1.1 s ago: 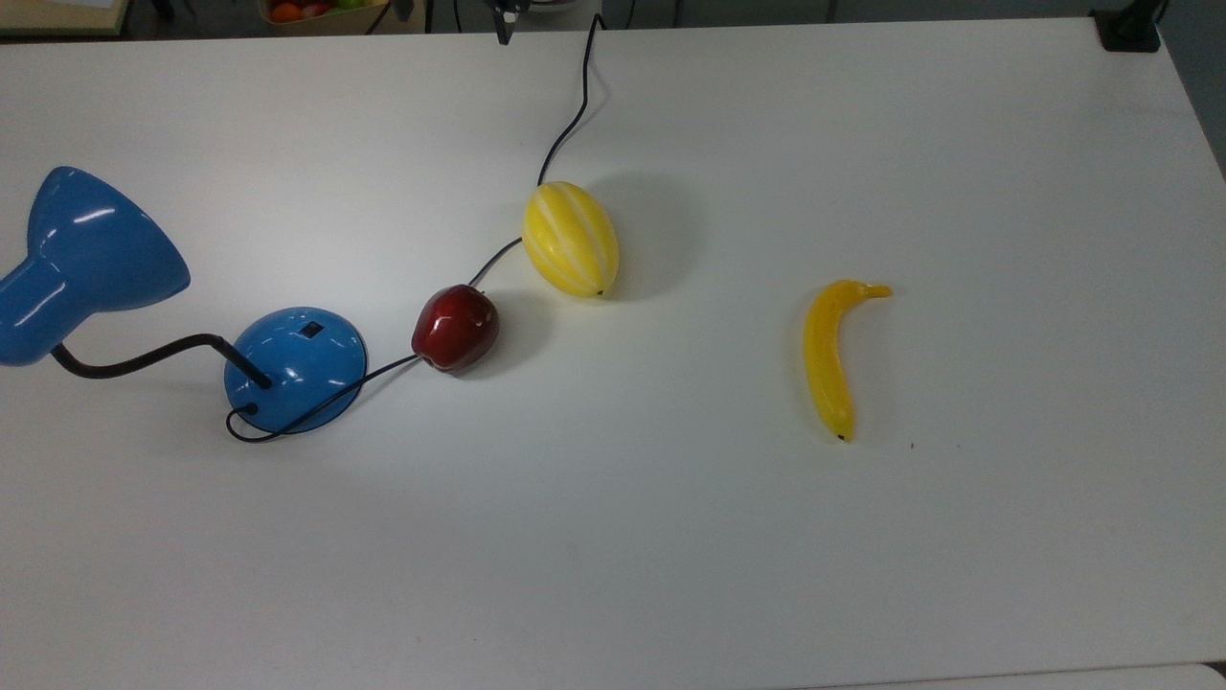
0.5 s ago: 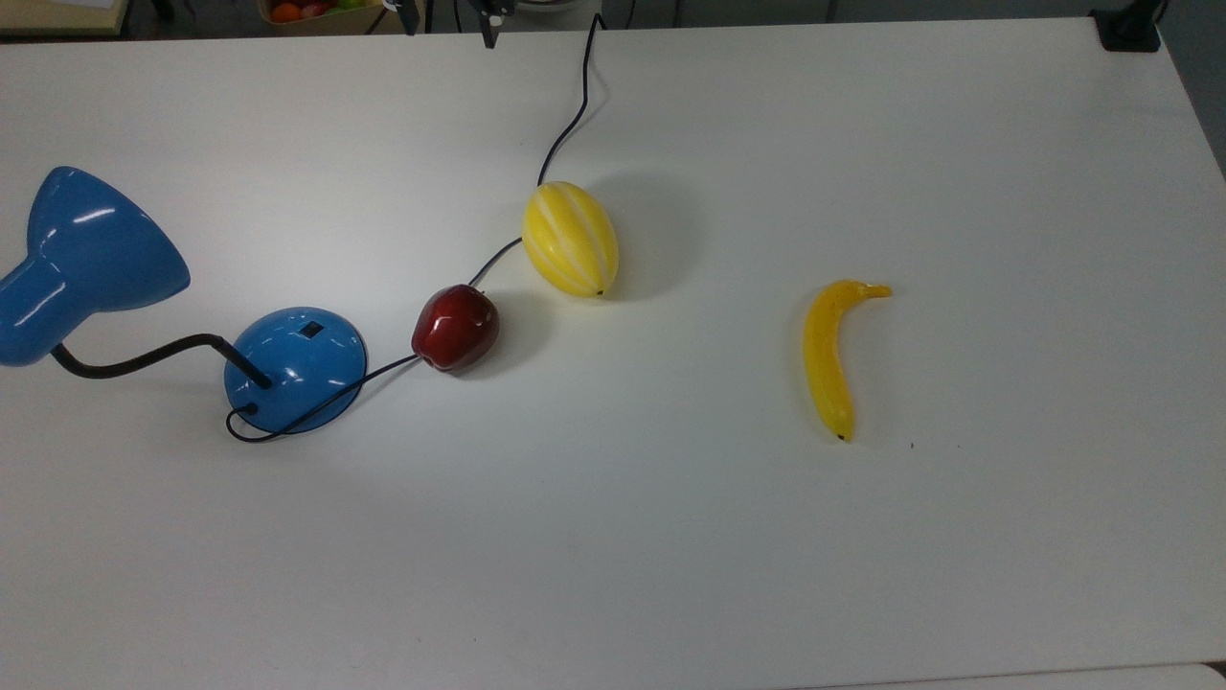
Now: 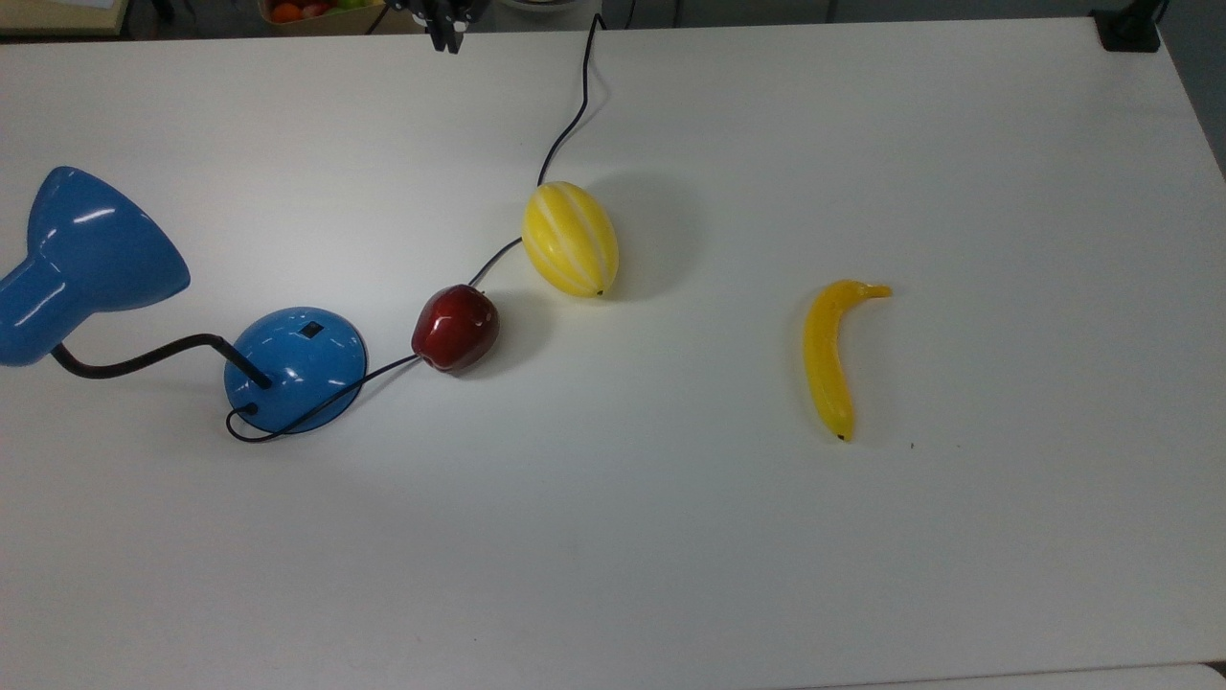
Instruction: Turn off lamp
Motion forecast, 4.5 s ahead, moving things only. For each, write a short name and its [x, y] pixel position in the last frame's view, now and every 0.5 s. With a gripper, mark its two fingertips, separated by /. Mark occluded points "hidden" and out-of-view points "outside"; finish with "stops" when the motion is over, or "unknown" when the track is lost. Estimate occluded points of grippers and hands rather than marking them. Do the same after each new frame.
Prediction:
gripper: [440, 48]/[455, 50] [400, 100]/[403, 101] [328, 193]/[330, 194] [297, 274]/[298, 275] [292, 314]/[293, 315] [305, 327]/[306, 328] [314, 331]/[316, 332] [320, 329]/[321, 330] [338, 312]/[339, 313] [404, 199]/[411, 201]

